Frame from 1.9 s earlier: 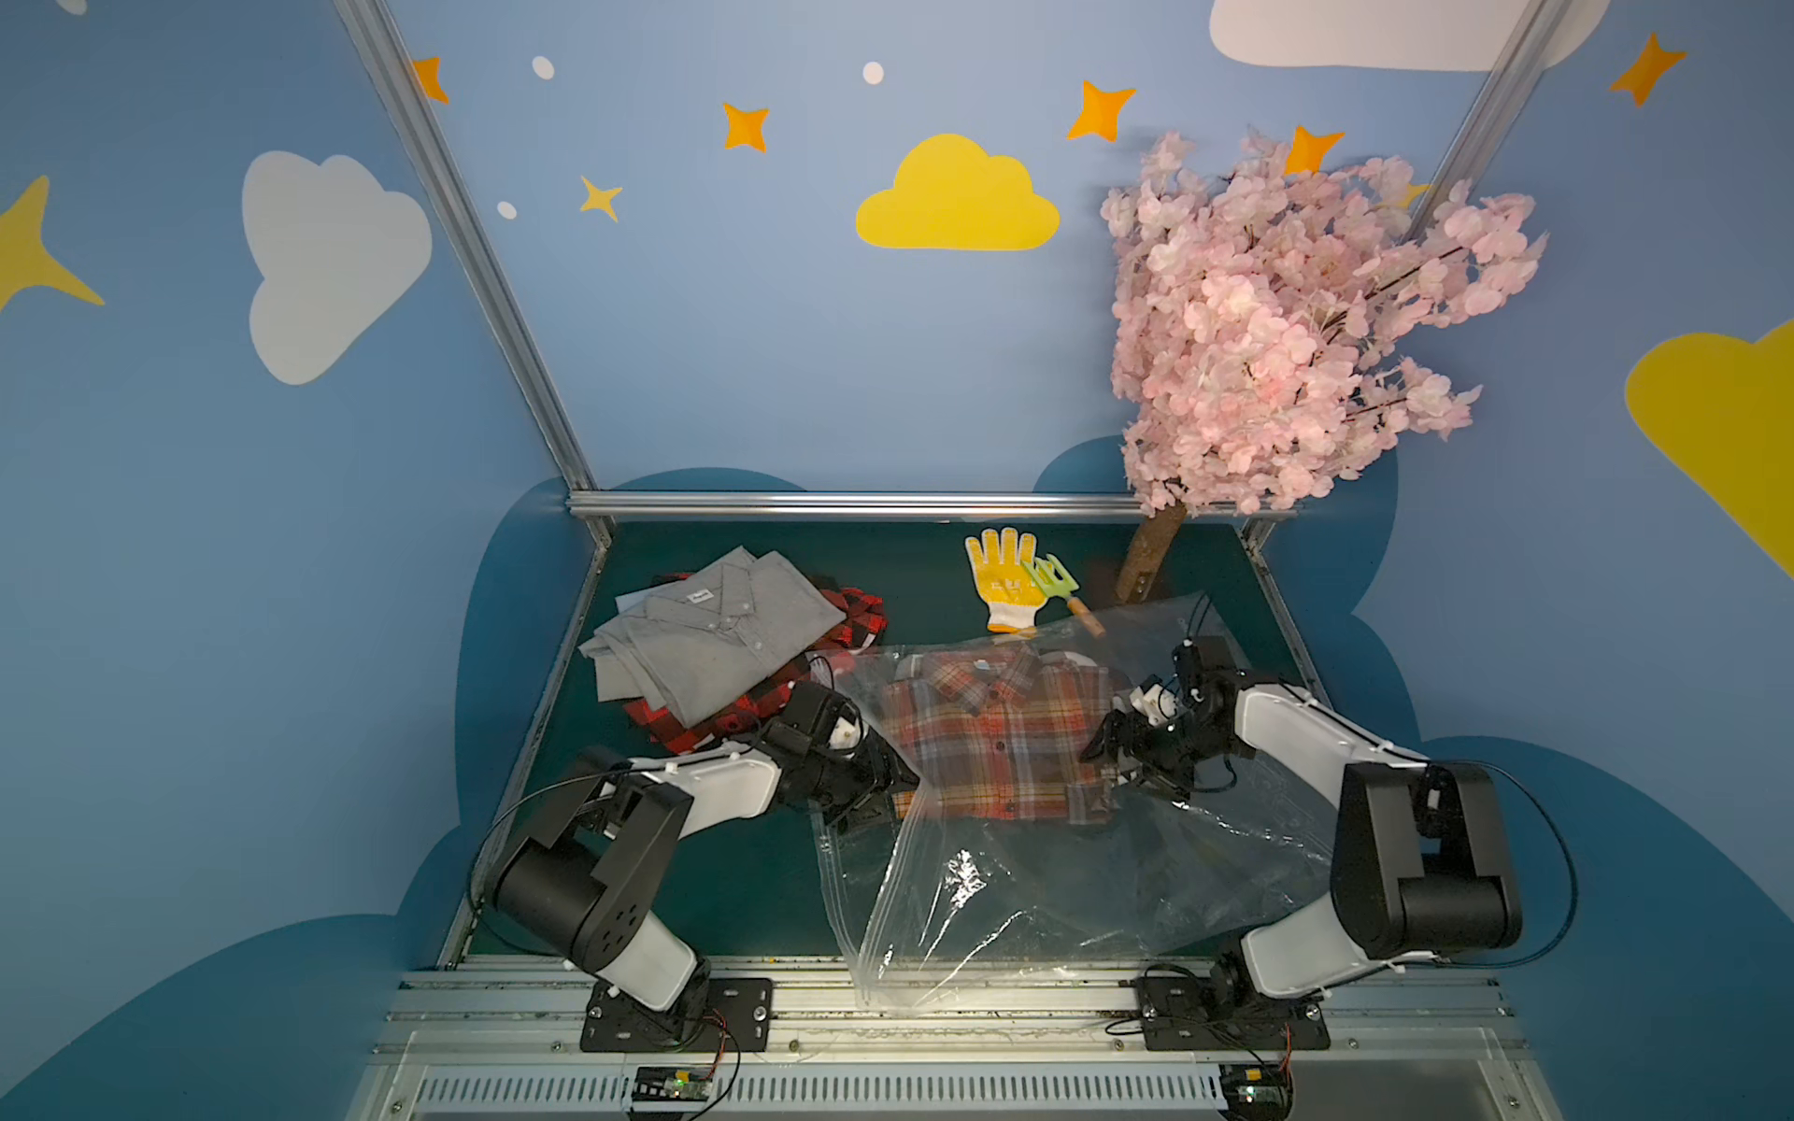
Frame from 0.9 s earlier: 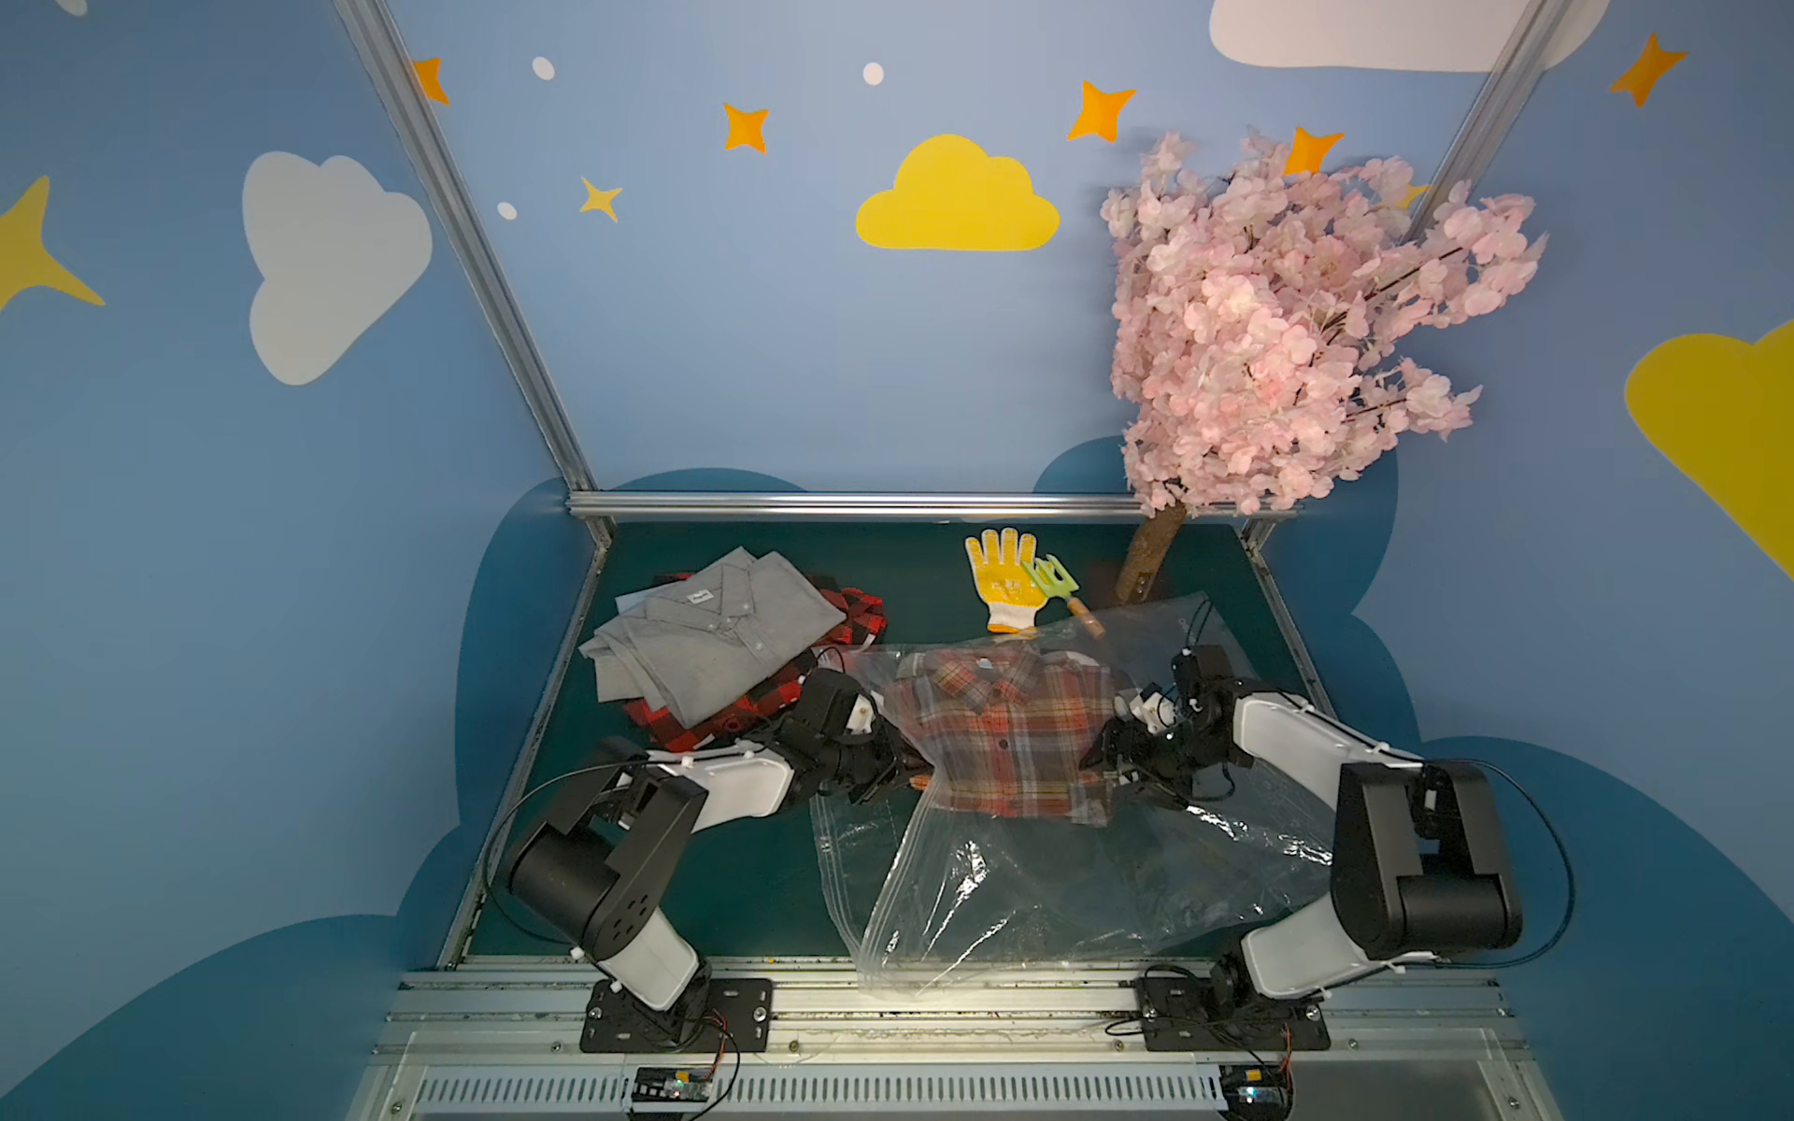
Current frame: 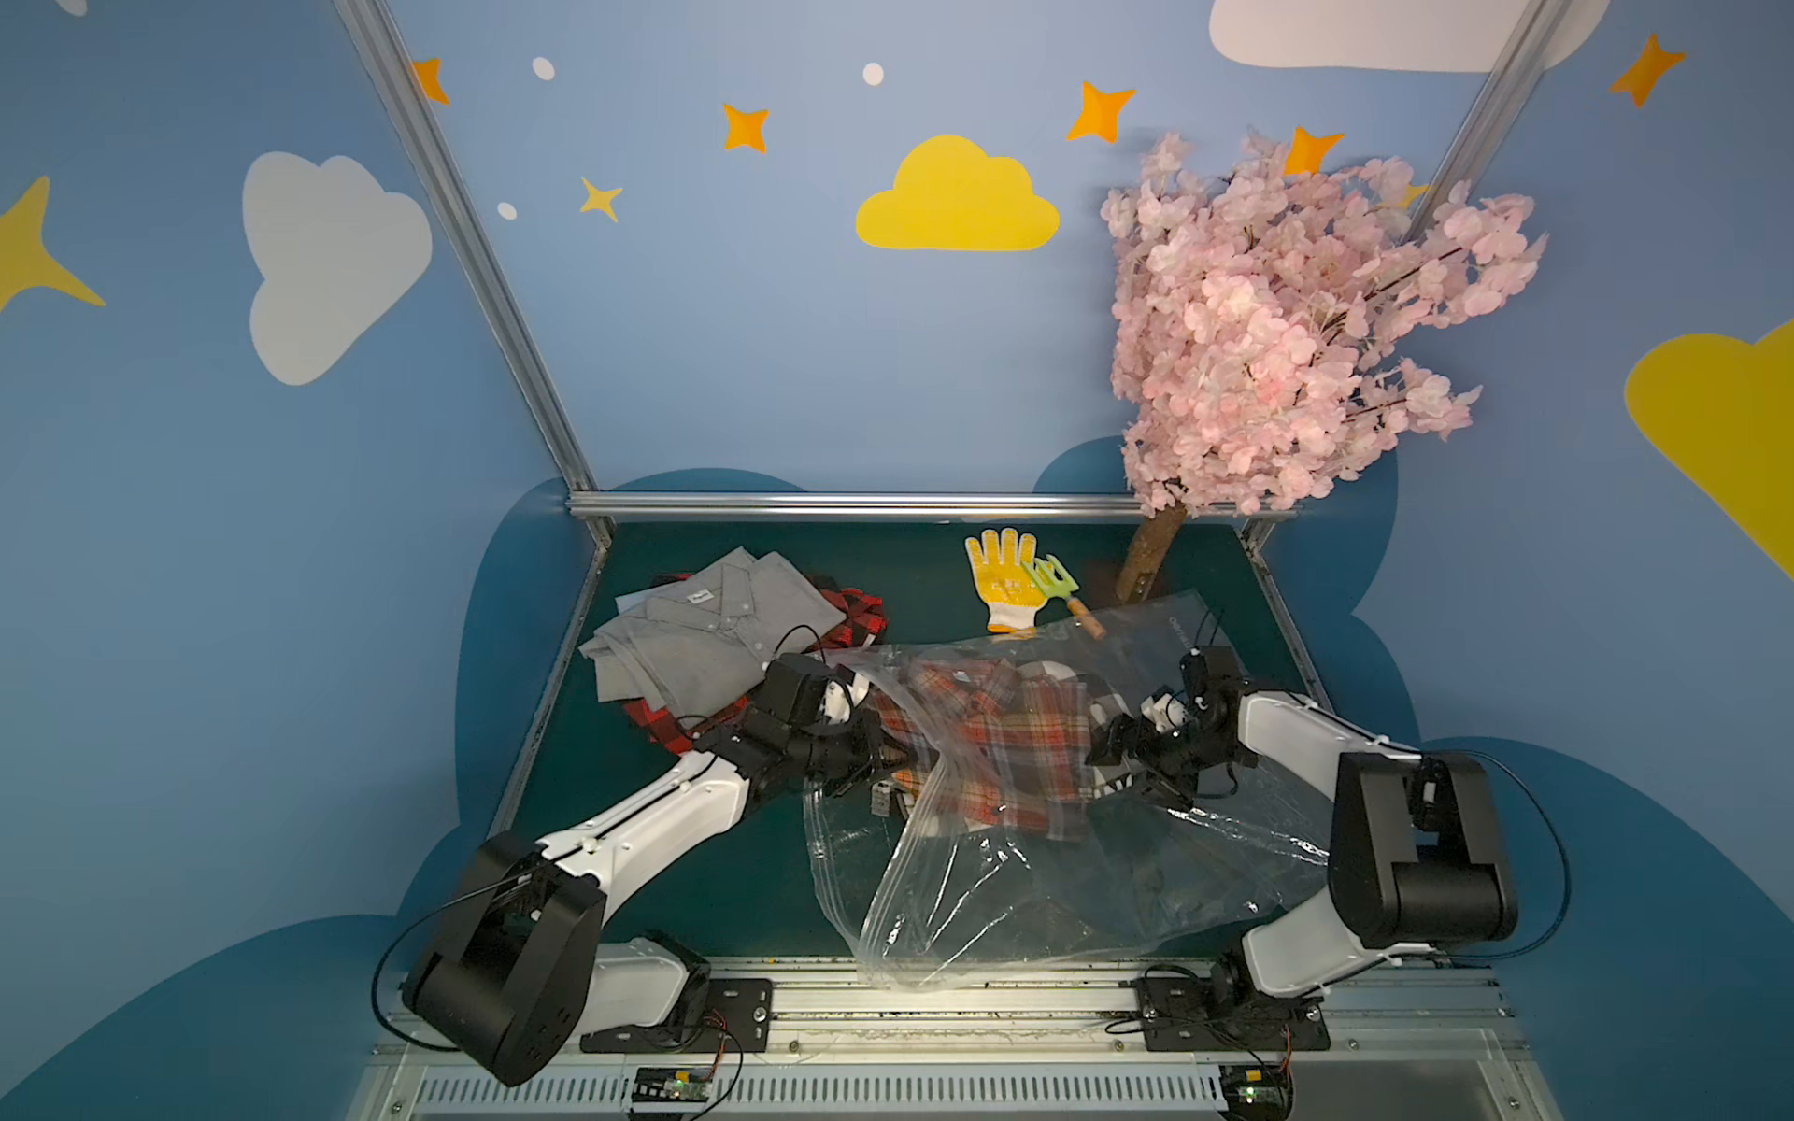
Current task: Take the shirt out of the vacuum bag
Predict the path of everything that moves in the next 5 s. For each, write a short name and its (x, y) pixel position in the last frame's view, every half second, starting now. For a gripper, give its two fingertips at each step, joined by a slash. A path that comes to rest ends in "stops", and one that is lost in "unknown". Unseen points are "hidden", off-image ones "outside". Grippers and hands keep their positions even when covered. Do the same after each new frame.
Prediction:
orange plaid shirt: (978, 743) (964, 751) (961, 754) (945, 753) (879, 717) (777, 633) (771, 578) (786, 522) (769, 557) (744, 612) (740, 617)
left gripper: (914, 751)/(905, 762) (897, 754)/(889, 765) (891, 758)/(883, 770) (877, 750)/(870, 761) (817, 697)/(813, 709) (724, 588)/(723, 604) (737, 491)/(737, 505) (753, 435)/(753, 447) (714, 524)/(714, 536) (662, 632)/(664, 648) (674, 650)/(685, 673)
right gripper: (1088, 751)/(1130, 788) (1104, 748)/(1147, 785) (1103, 739)/(1138, 766) (1079, 754)/(1116, 779) (1079, 753)/(1116, 778) (1079, 752)/(1116, 777) (1078, 747)/(1114, 772) (1072, 741)/(1109, 766) stops

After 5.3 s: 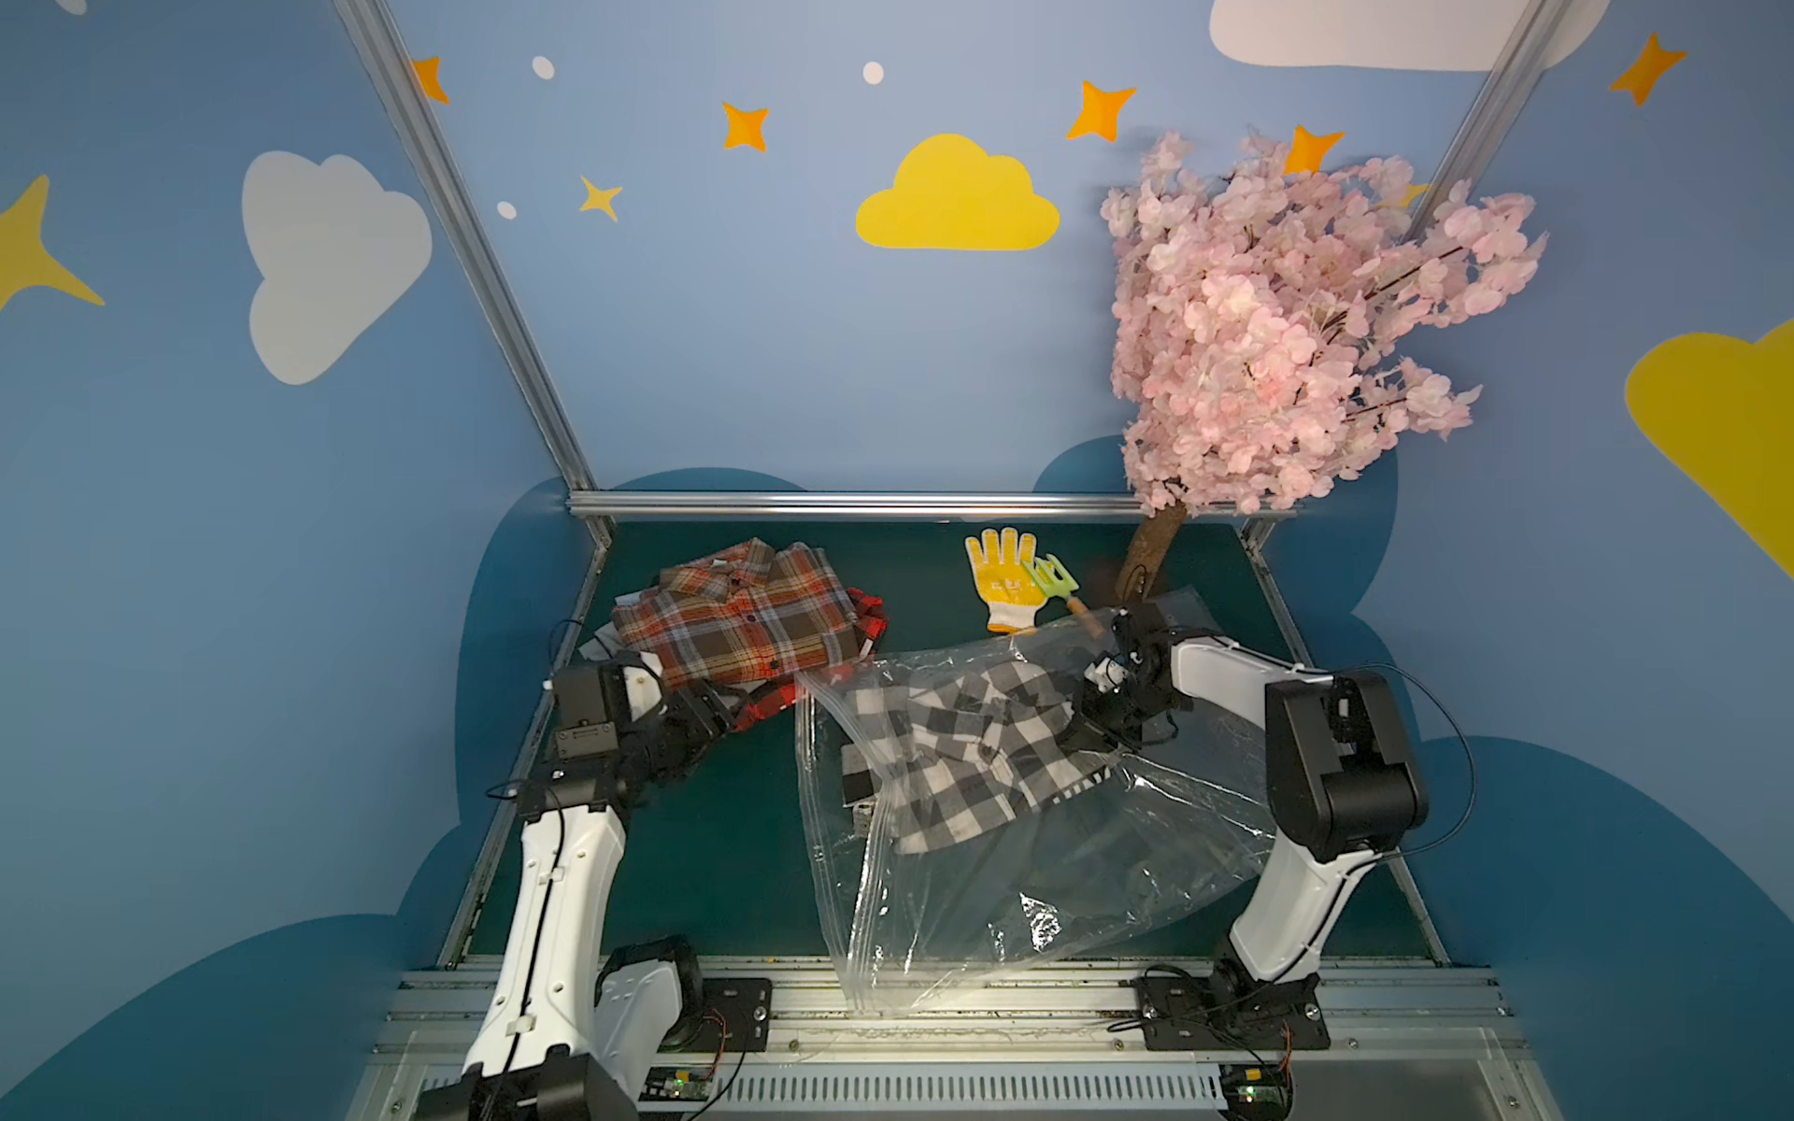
black and white checked shirt: (970, 751) (970, 751) (975, 748) (978, 746) (978, 745) (978, 745) (984, 745) (985, 742) (1001, 736) (995, 724) (964, 706)
left gripper: (718, 695)/(732, 720) (866, 782)/(866, 804) (903, 771)/(886, 816) (913, 776)/(891, 818) (914, 782)/(891, 821) (914, 782)/(894, 821) (925, 779)/(905, 816) (908, 782)/(898, 802) (915, 747)/(909, 763) (922, 720)/(917, 734) (913, 670)/(908, 684)
right gripper: (1060, 737)/(1099, 759) (1060, 737)/(1099, 759) (1062, 740)/(1102, 765) (1062, 742)/(1102, 765) (1062, 743)/(1102, 765) (1062, 743)/(1102, 765) (1062, 743)/(1102, 765) (1062, 739)/(1100, 765) (1091, 731)/(1119, 768) (1097, 725)/(1132, 764) (1102, 722)/(1138, 762)

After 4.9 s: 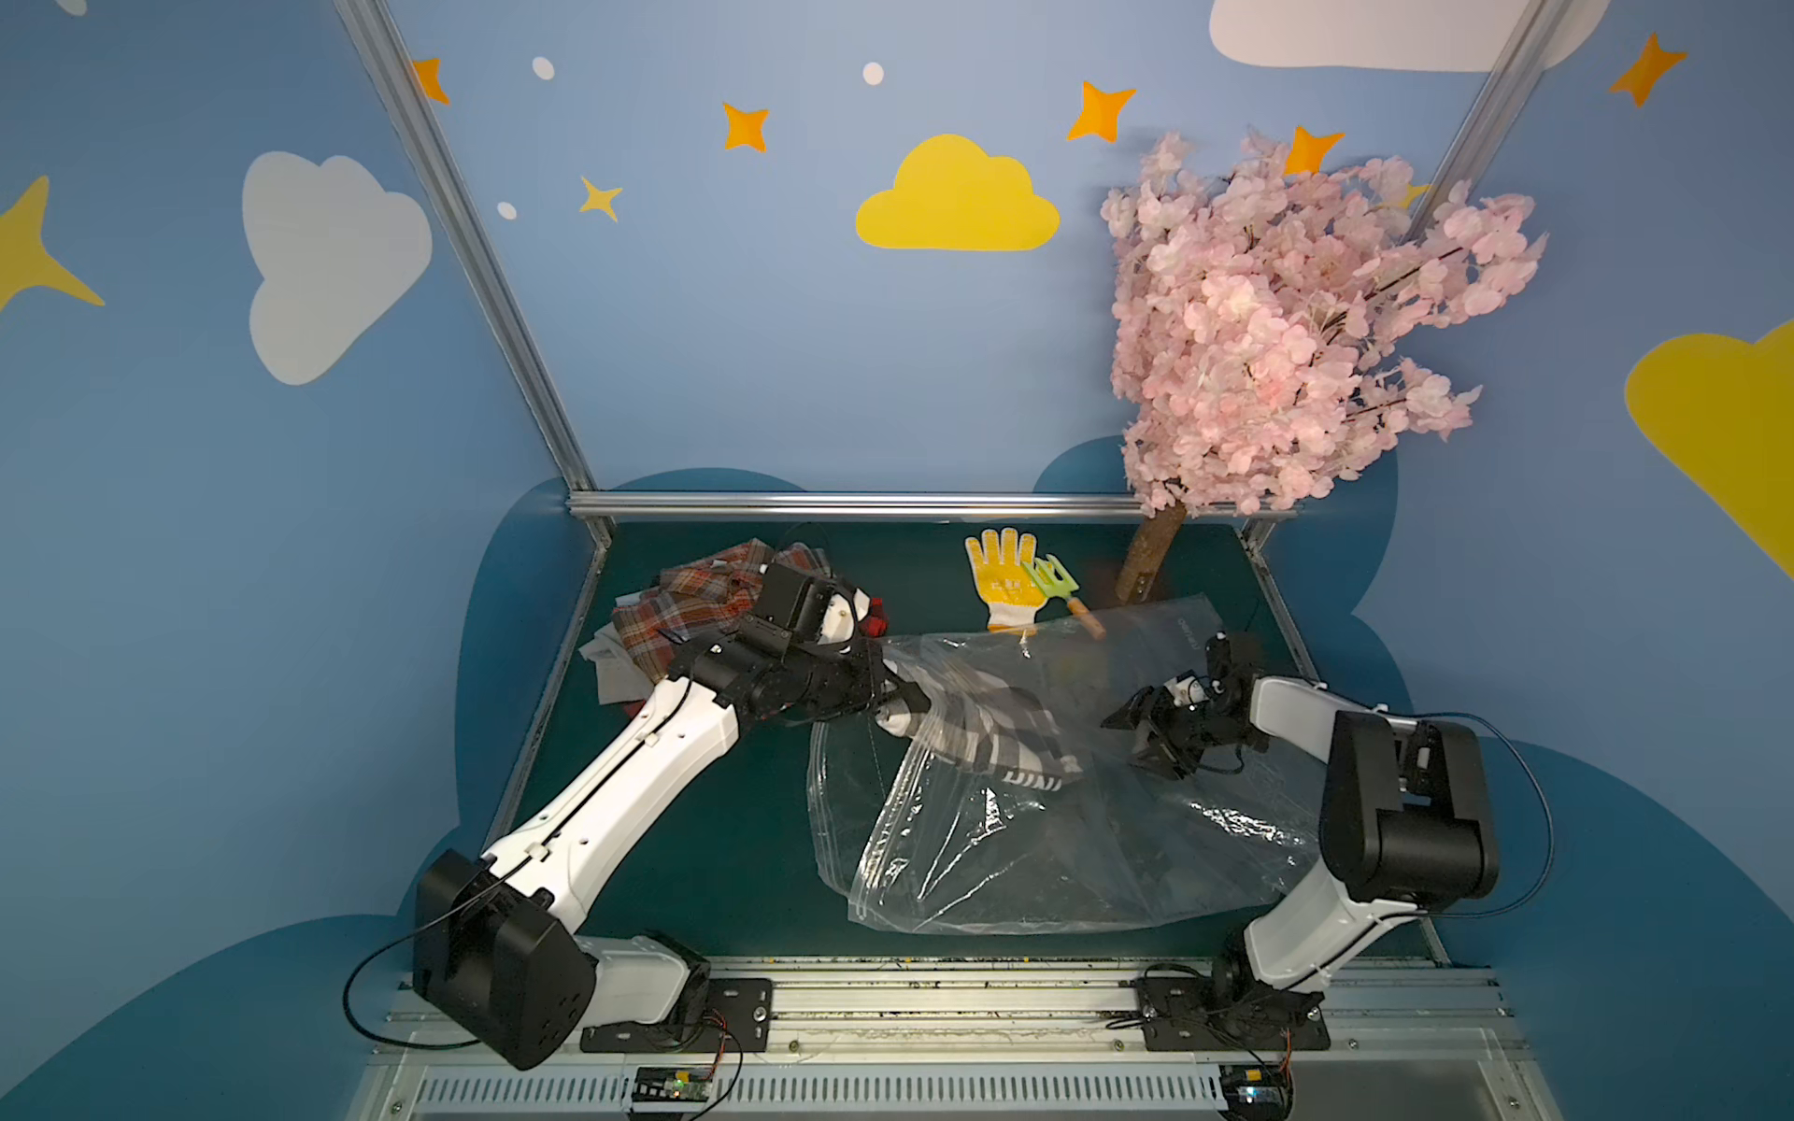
black and white checked shirt: (978, 720) (908, 648) (842, 581) (820, 515) (829, 461) (824, 518) (790, 554) (768, 583) (756, 606) (748, 617) (743, 617)
left gripper: (922, 692)/(917, 706) (875, 587)/(873, 602) (823, 511)/(823, 528) (800, 438)/(800, 452) (803, 387)/(803, 401) (769, 488)/(769, 502) (713, 551)/(713, 565) (681, 605)/(681, 619) (681, 643)/(687, 670) (662, 603)/(681, 639) (833, 636)/(841, 667)
right gripper: (1102, 723)/(1138, 762) (1104, 720)/(1138, 762) (1104, 720)/(1138, 762) (1104, 720)/(1138, 762) (1102, 718)/(1136, 758) (1095, 713)/(1128, 752) (1088, 710)/(1121, 747) (1082, 709)/(1116, 745) (1076, 713)/(1112, 748) (1074, 715)/(1110, 748) (1085, 661)/(1116, 681)

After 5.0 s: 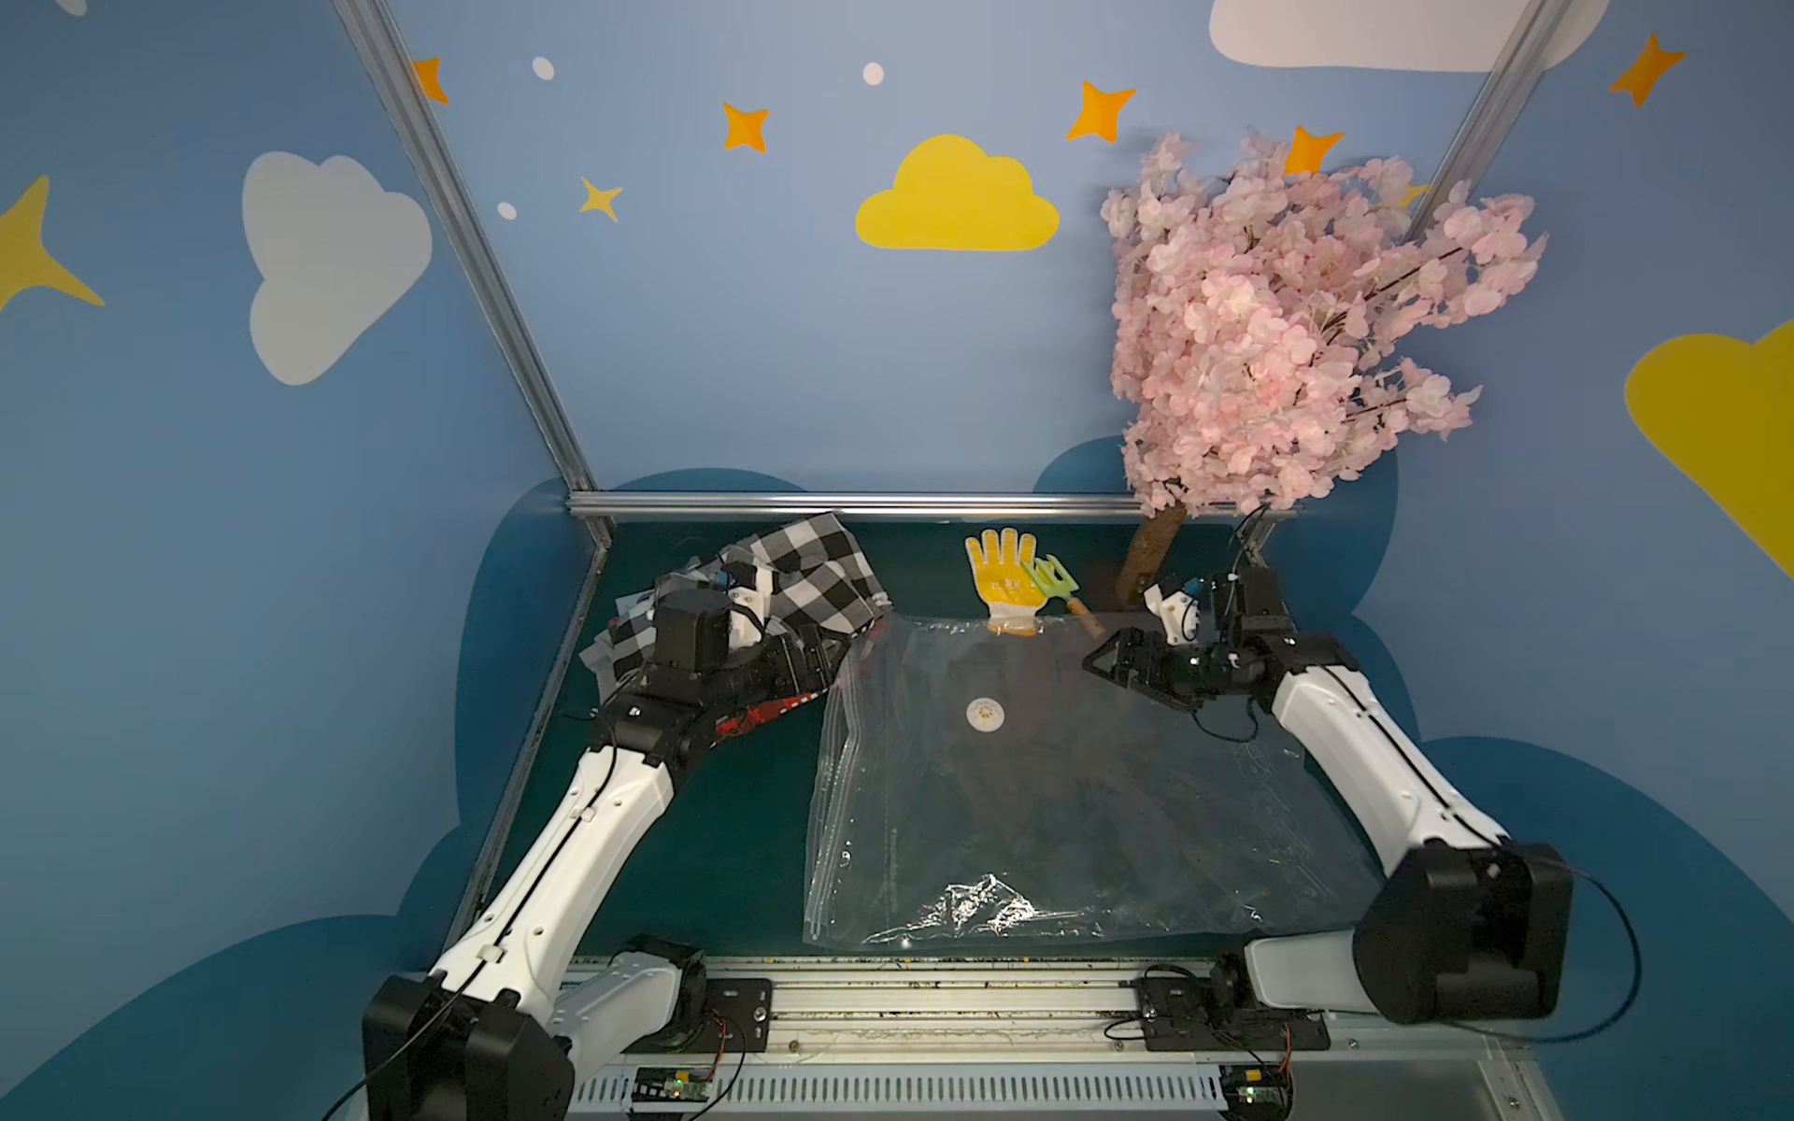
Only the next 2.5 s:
left gripper: (833, 636)/(841, 667) (779, 692)/(796, 731) (646, 724)/(739, 702) (635, 706)/(728, 683) (639, 692)/(734, 667) (639, 692)/(734, 667)
right gripper: (1085, 661)/(1116, 681) (1141, 729)/(1144, 768) (1133, 704)/(1134, 743) (1128, 689)/(1128, 729) stops

